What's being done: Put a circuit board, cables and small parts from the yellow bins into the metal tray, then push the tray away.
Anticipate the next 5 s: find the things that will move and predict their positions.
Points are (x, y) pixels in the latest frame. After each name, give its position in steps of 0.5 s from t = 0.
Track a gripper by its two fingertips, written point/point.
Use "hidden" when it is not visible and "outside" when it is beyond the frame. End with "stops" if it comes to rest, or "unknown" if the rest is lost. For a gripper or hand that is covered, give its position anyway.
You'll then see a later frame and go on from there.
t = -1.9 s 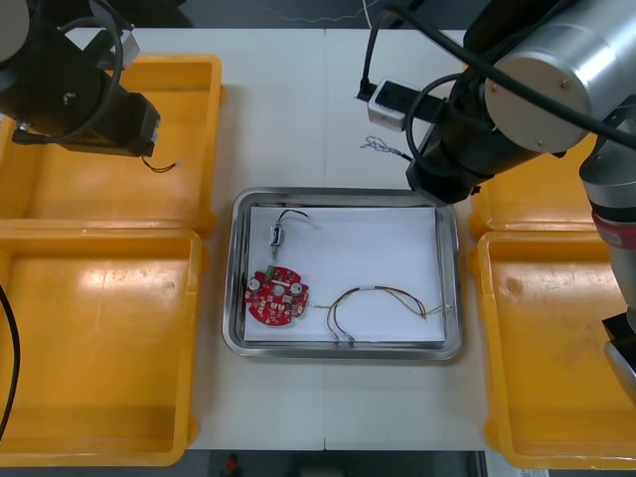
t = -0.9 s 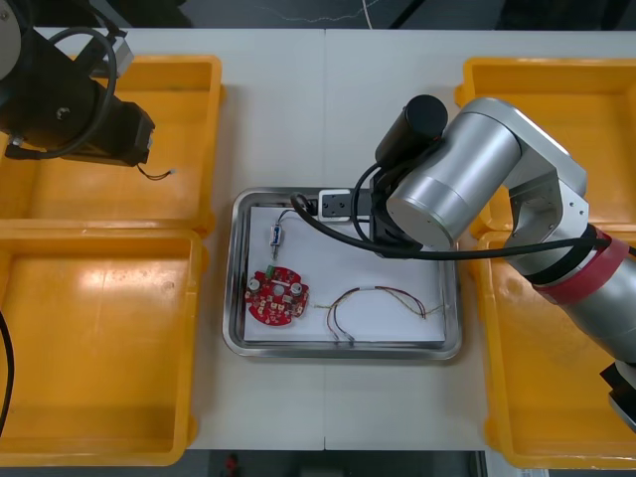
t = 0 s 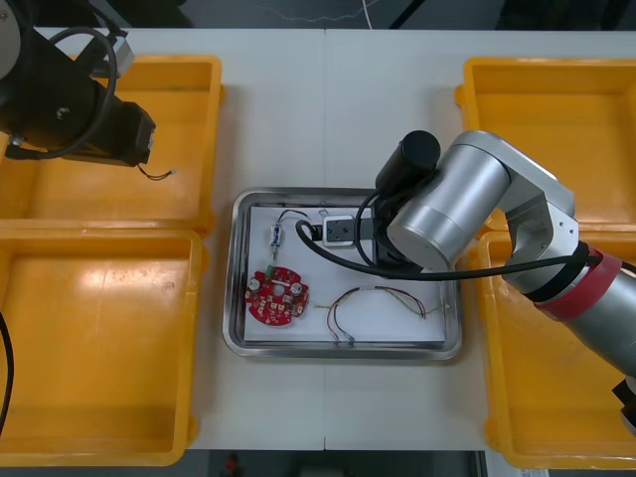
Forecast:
small blue solenoid with black wires: (145, 156) (146, 156) (147, 156) (150, 156) (153, 157) (201, 182) (267, 206) (292, 231) (303, 243) stops
robot's left gripper: (143, 160)/(133, 159) (144, 159)/(135, 159) (146, 160)/(136, 159) (148, 160)/(139, 159) (151, 160)/(142, 159) (201, 183)/(192, 182) (268, 208)/(259, 206) (304, 236)/(295, 234) (306, 246)/(298, 244) (317, 249)/(288, 241) (321, 248)/(292, 241)
robot's right gripper: (382, 260)/(381, 230) (380, 254)/(379, 223) (385, 246)/(385, 215) (396, 247)/(395, 215) (434, 233)/(446, 199) (480, 224)/(509, 199) (570, 237)/(606, 223) (624, 269)/outside outside outside (634, 281)/outside

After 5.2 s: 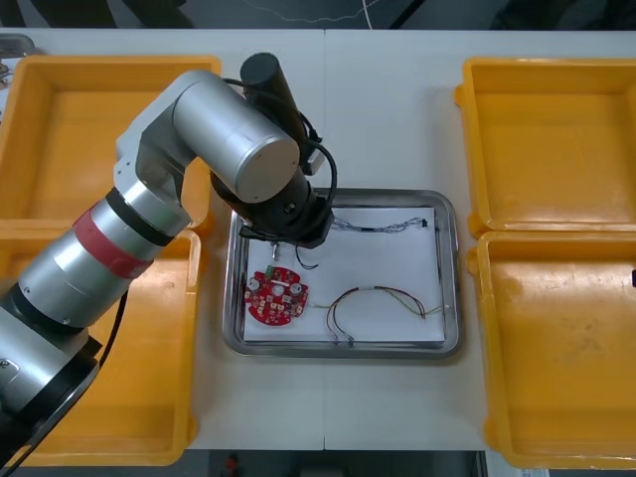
blue and white wire bundle: (372, 223) (372, 223) (372, 223) (372, 223) (372, 223) (372, 223) (372, 223) (372, 223) (371, 219) (370, 199) (369, 179)
small blue solenoid with black wires: (303, 238) (303, 238) (303, 238) (303, 238) (303, 238) (303, 238) (303, 238) (303, 238) (303, 235) (304, 216) (305, 196)
small blue solenoid with black wires: (279, 233) (279, 233) (279, 233) (279, 233) (279, 233) (279, 233) (279, 233) (279, 233) (279, 229) (281, 210) (282, 191)
round red circuit board: (276, 295) (276, 295) (276, 295) (276, 295) (276, 295) (276, 295) (276, 295) (276, 295) (277, 291) (279, 270) (281, 250)
red, black and yellow cable: (378, 309) (378, 309) (378, 309) (378, 309) (378, 309) (378, 309) (378, 309) (378, 309) (378, 305) (378, 282) (378, 259)
metal tray lined with white paper: (342, 272) (342, 272) (342, 272) (342, 272) (342, 272) (342, 272) (342, 272) (342, 272) (342, 268) (344, 246) (346, 225)
robot's left gripper: (319, 242)/(289, 235) (266, 206)/(233, 201) (182, 200)/(148, 197) (101, 214)/(65, 217) (56, 241)/(17, 245) (47, 260)/(6, 264) stops
robot's right gripper: (634, 280)/outside (616, 276)/outside (528, 266)/(560, 254) (437, 311)/(460, 284) (374, 334)/(388, 299) (356, 356)/(358, 319) (350, 369)/(351, 334) (343, 371)/(343, 337) (345, 357)/(344, 345) (346, 341)/(346, 331) (347, 314)/(347, 305)

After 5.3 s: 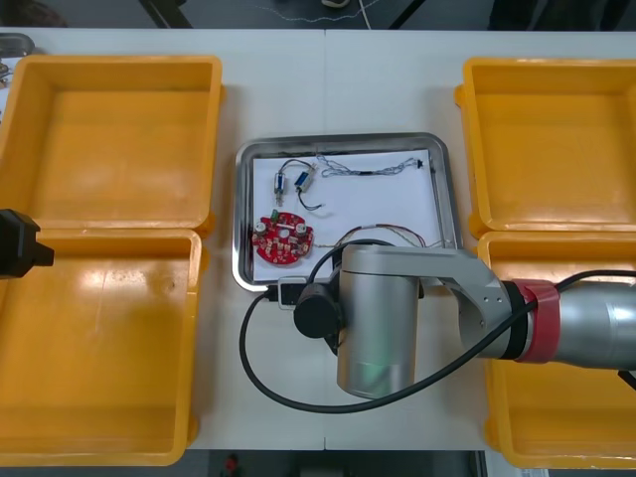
blue and white wire bundle: (369, 167) (364, 140) (360, 114) (359, 91) (361, 71) (363, 63) stops
small blue solenoid with black wires: (305, 185) (301, 156) (298, 127) (299, 103) (301, 81) (303, 73) stops
small blue solenoid with black wires: (282, 180) (279, 151) (276, 123) (278, 99) (280, 78) (282, 69) stops
round red circuit board: (282, 237) (279, 205) (276, 174) (276, 147) (277, 124) (280, 115) stops
red, black and yellow cable: (379, 245) (374, 213) (370, 187) hidden hidden hidden hidden hidden (366, 125) stops
metal tray lined with white paper: (347, 212) (342, 180) (337, 150) (335, 125) (335, 103) (337, 95) stops
robot's right gripper: (351, 287)/(351, 279) (343, 249)/(343, 241) (342, 213)/(342, 206) (334, 189)/(334, 182) (335, 164)/(336, 158) (334, 161)/(336, 138) (324, 157)/(331, 127) (346, 192)/(360, 159) (422, 204)/(446, 173) (488, 213)/(524, 199) (588, 223)/(629, 224)

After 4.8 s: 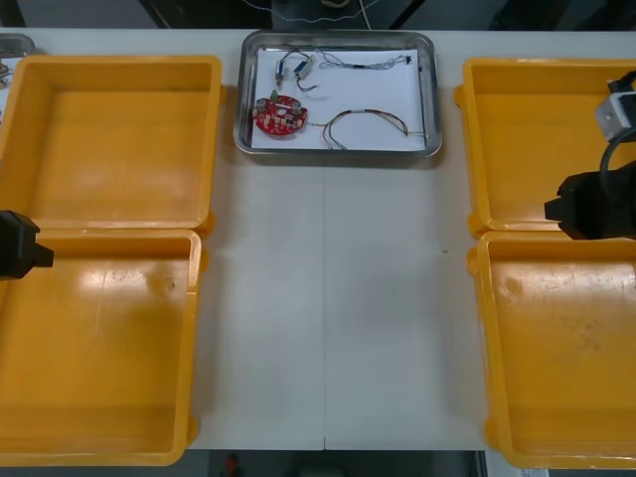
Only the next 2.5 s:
robot's right gripper: (547, 213)/(586, 210) (618, 242)/outside (619, 261)/outside (618, 270)/outside stops

